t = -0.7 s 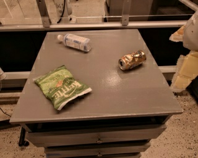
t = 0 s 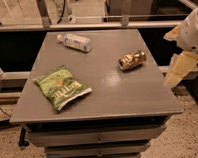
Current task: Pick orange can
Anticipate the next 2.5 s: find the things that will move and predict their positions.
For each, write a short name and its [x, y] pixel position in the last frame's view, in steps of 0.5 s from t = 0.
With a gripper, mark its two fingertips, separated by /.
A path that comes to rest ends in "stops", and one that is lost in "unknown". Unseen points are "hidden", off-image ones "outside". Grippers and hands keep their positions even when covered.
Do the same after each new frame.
robot gripper: [168, 86]/[165, 37] [150, 74]/[149, 32] [140, 72]/[138, 36] [132, 74]/[130, 44] [128, 70]/[126, 54] [128, 69]/[127, 55]

